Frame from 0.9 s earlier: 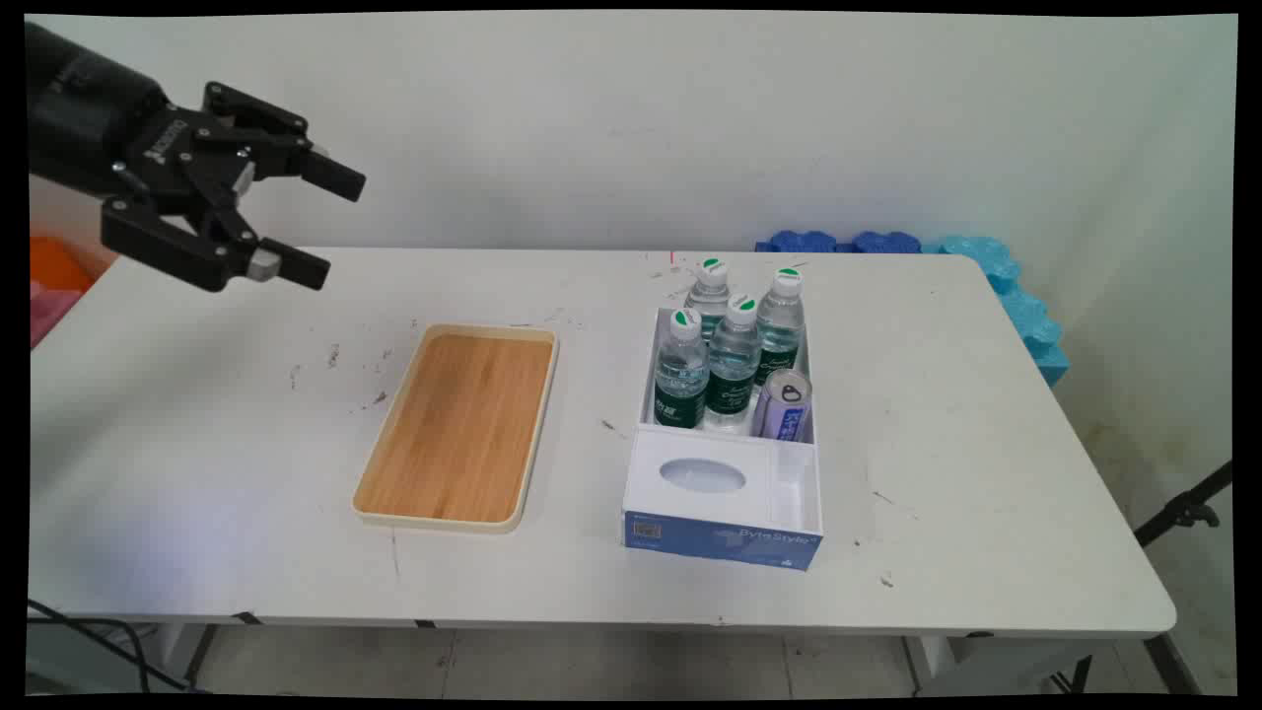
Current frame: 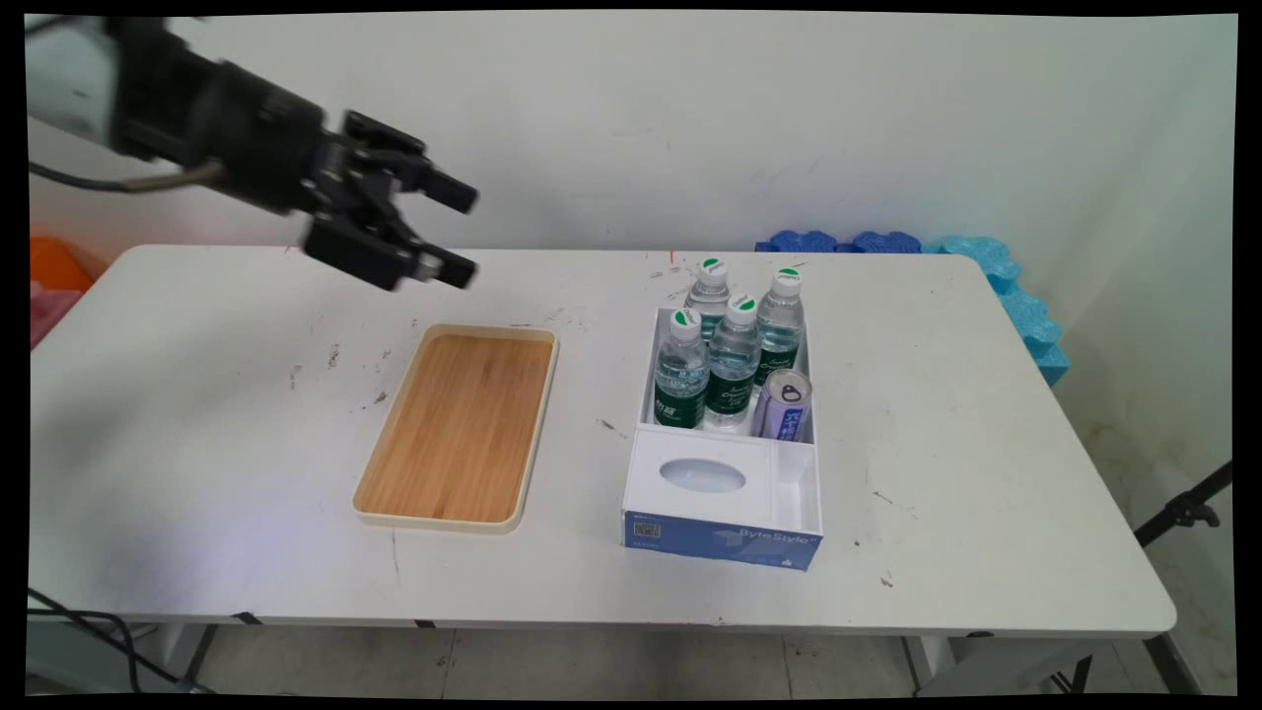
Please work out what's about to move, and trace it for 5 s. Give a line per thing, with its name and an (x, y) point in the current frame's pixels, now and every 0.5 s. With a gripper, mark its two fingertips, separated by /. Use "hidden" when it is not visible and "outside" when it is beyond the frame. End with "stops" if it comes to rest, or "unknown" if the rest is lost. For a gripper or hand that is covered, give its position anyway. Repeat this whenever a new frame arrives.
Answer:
water bottle with green label: (680, 373) (680, 373) (680, 373) (680, 373) (680, 373) (680, 373) (680, 371) (677, 365) (648, 336) (584, 300) (501, 321)
black robot gripper: (471, 276)/(473, 201) (541, 320)/(533, 250) (612, 363)/(593, 299) (653, 382)/(634, 323) (678, 393)/(664, 339) (683, 396)/(675, 344) (687, 394)/(681, 348) (685, 385)/(679, 343) (658, 353)/(651, 311) (601, 320)/(594, 277) (515, 344)/(512, 299)

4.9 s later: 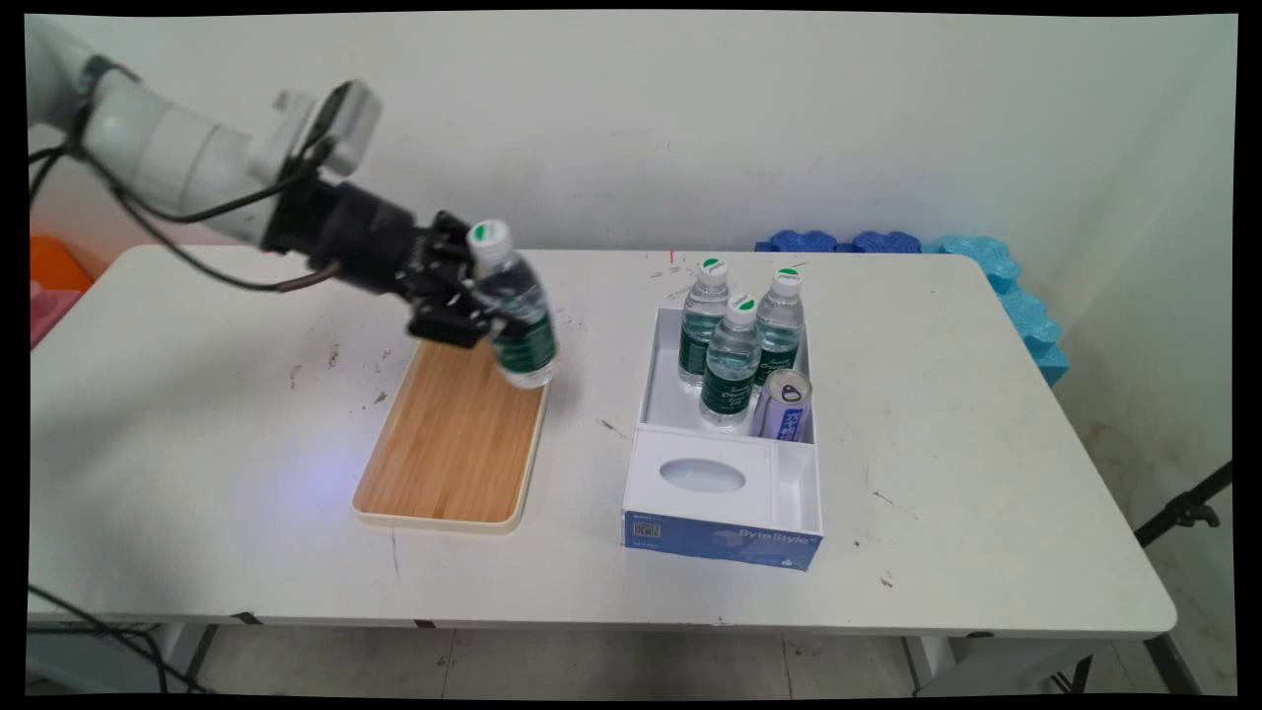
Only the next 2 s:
water bottle with green label: (515, 308) (463, 359) (474, 386) (485, 408) (485, 420)
black robot gripper: (529, 331)/(524, 286) (477, 379)/(476, 334) (487, 405)/(487, 359) (497, 426)/(497, 380) (497, 438)/(497, 392)

